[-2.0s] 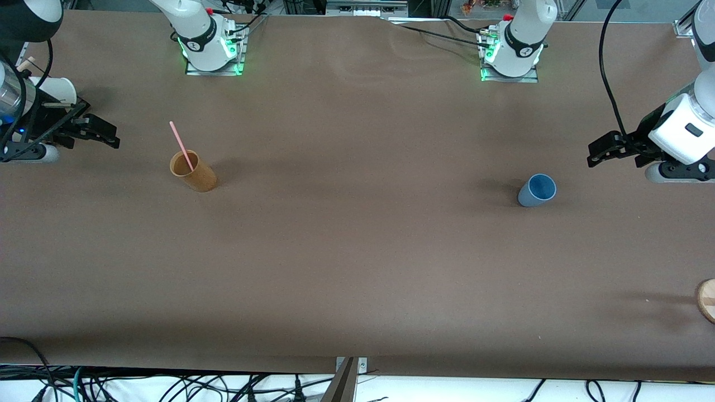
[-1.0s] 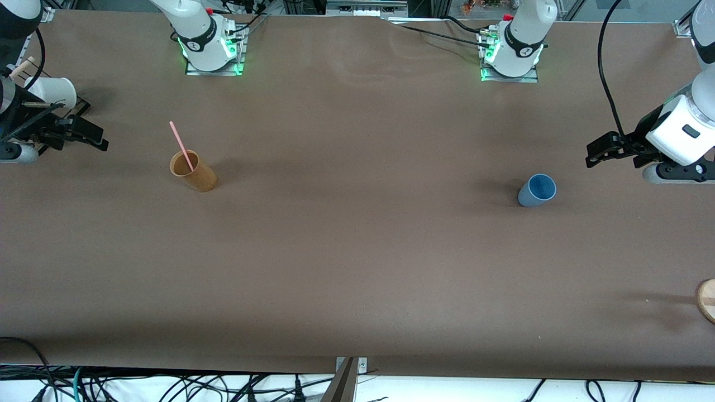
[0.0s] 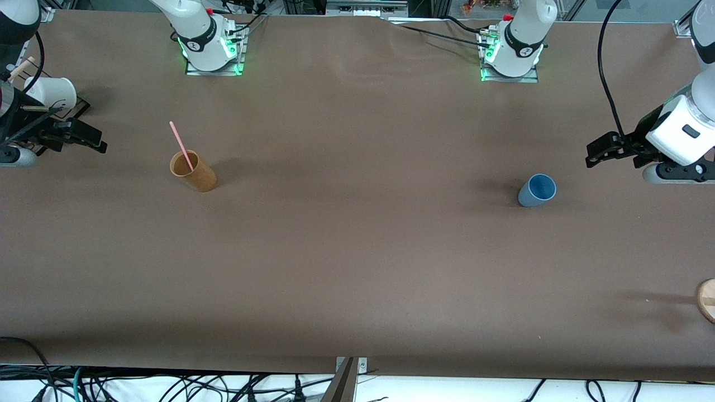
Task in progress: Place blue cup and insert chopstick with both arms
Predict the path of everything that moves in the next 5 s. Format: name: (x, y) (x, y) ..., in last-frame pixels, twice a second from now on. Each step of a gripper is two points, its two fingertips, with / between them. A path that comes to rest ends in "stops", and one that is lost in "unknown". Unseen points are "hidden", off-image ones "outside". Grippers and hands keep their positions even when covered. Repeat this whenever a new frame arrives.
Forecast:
robot's left gripper: (588, 163)/(633, 164) (588, 163)/(633, 164) (588, 163)/(632, 164) (588, 163)/(632, 163) (583, 169)/(625, 168) (559, 185)/(596, 187) (554, 194)/(588, 198) (544, 184)/(575, 189) (539, 182)/(567, 186) (547, 185)/(551, 185) (552, 188)/(554, 188)

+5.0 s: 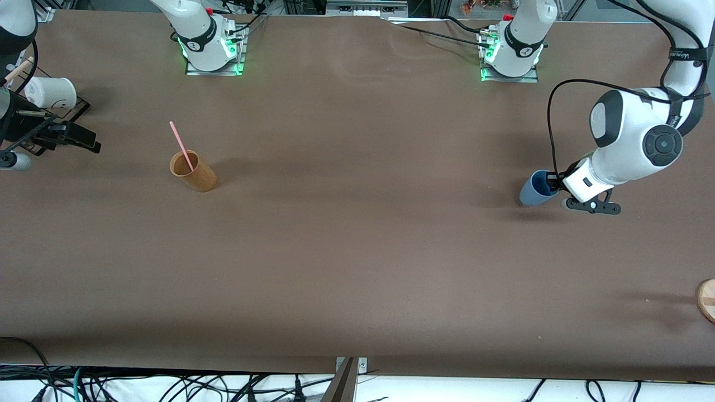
blue cup: (538, 189) (476, 192) (407, 185) hidden hidden (330, 189) stops
robot's left gripper: (552, 188)/(554, 188) (495, 192)/(497, 192) (393, 173)/(395, 173) (349, 175)/(351, 175) (341, 180)/(342, 180) (335, 181)/(344, 180) (323, 182)/(353, 176) (345, 184)/(379, 175) (415, 187)/(454, 181) (523, 174)/(564, 174) (590, 155)/(632, 156)
robot's right gripper: (57, 146)/(97, 149) (60, 138)/(100, 141) (56, 144)/(97, 147) (56, 144)/(97, 147) (56, 144)/(97, 147) (61, 145)/(102, 147) (64, 146)/(105, 148) (74, 150)/(115, 151) (133, 156)/(169, 154) (155, 145)/(183, 143) (167, 137)/(186, 136)

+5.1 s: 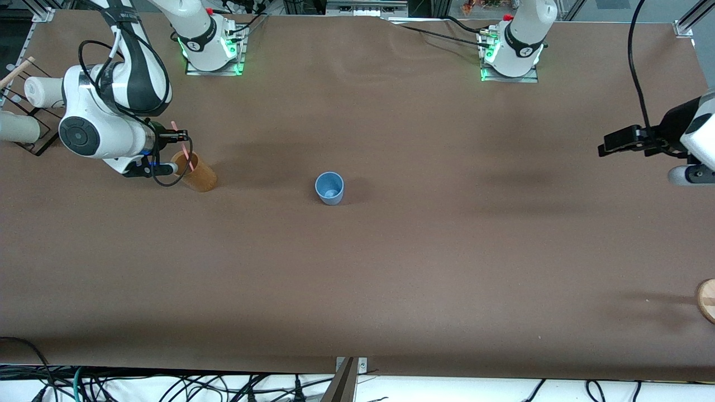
pink chopstick: (185, 154) (185, 154) (185, 152) (184, 135) (197, 123) (266, 139) (318, 153) (322, 160) (326, 165) stops
robot's left gripper: (600, 151)/(643, 151) (607, 137)/(649, 137) (595, 129)/(637, 133) (588, 131)/(631, 136) (583, 133)/(627, 138) (583, 137)/(626, 142) (584, 141)/(628, 147) stops
robot's right gripper: (171, 137)/(184, 137) (173, 138)/(182, 137) (179, 137)/(181, 137) (161, 124)/(164, 124) (190, 95)/(194, 95) (272, 112)/(275, 112) (318, 133)/(321, 134) (321, 143)/(323, 143) (300, 150)/(325, 155) (235, 181)/(273, 183) (135, 167)/(175, 164)

